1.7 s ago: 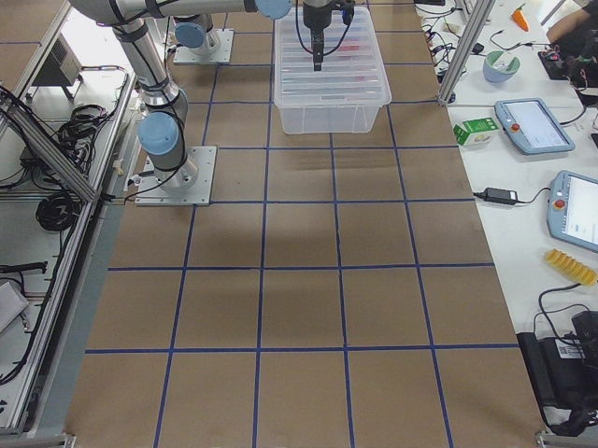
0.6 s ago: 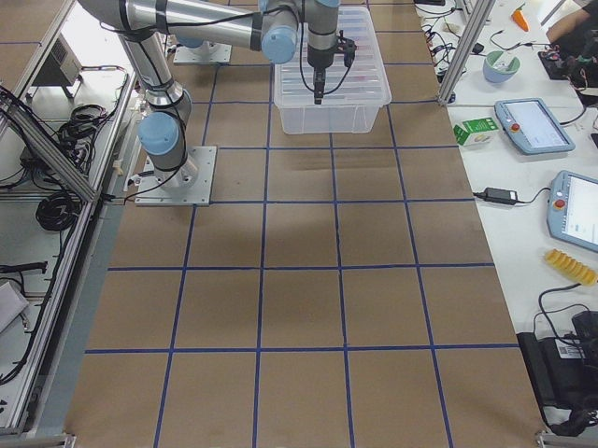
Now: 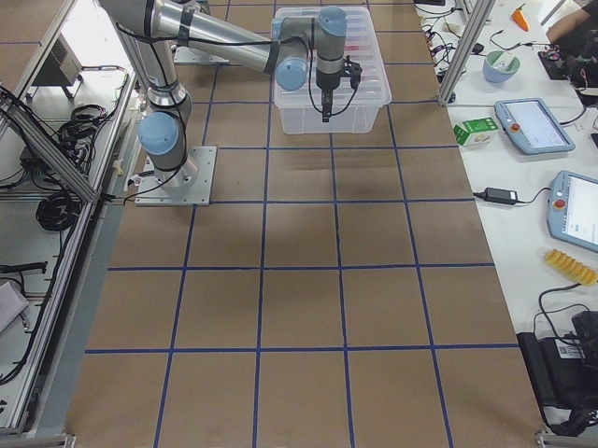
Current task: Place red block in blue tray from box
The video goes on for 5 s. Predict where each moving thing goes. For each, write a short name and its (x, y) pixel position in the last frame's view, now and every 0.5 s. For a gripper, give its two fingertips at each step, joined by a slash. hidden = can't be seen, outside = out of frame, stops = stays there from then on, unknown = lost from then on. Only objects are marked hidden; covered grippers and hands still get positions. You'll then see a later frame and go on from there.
clear ribbed plastic lid: (329, 54) (330, 65) (331, 76) (332, 88) stops
robot's left gripper: outside outside outside outside outside (319, 3)/(317, 14) (319, 21)/(316, 33) (313, 28)/(312, 39) (307, 35)/(308, 46) (306, 41)/(308, 52) (305, 45)/(306, 57)
robot's right gripper: (326, 104)/(325, 122) (329, 116)/(330, 133) (330, 135)/(331, 152) (330, 145)/(331, 163) (331, 142)/(332, 160) (332, 90)/(333, 109) (327, 67)/(328, 86) stops

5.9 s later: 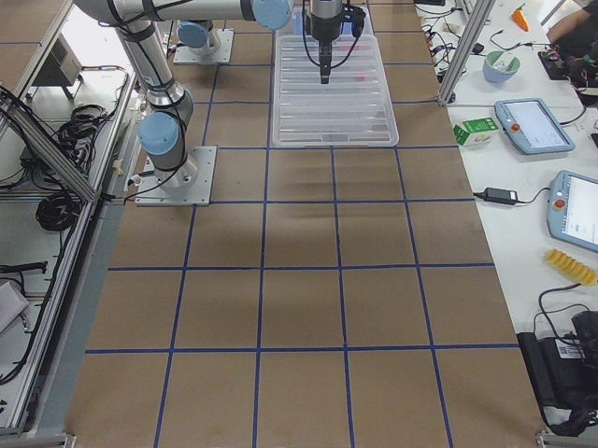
clear ribbed plastic lid: (332, 89) (332, 89) (332, 89) (332, 89) (332, 89) (332, 89) (332, 89) (332, 87) (332, 84) (332, 82) (332, 76)
robot's left gripper: (304, 54)/(305, 62) (308, 52)/(308, 56) (316, 32)/(316, 36) (320, 6)/(320, 10) outside/(319, 1) (319, 12)/(319, 15) (320, 23)/(320, 26) (321, 13)/(321, 20) outside outside outside
robot's right gripper: (325, 65)/(325, 84) (325, 65)/(325, 84) (325, 65)/(325, 84) (324, 65)/(325, 84) (325, 67)/(325, 86) (331, 83)/(333, 104) (332, 119)/(335, 143) (335, 145)/(336, 170) (340, 153)/(341, 176) (335, 152)/(336, 175) (338, 134)/(339, 155)

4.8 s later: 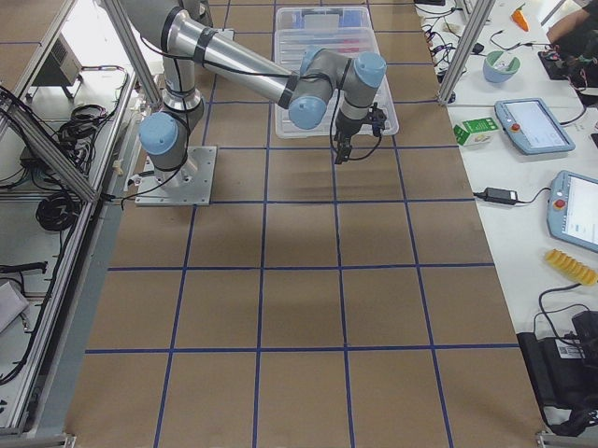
clear ribbed plastic lid: (333, 80) (331, 70) (330, 60) (329, 55) stops
robot's right gripper: (337, 143)/(338, 164) (338, 123)/(339, 142) (339, 113)/(338, 131) (348, 104)/(348, 122) (348, 65)/(348, 83) (340, 51)/(338, 68) stops

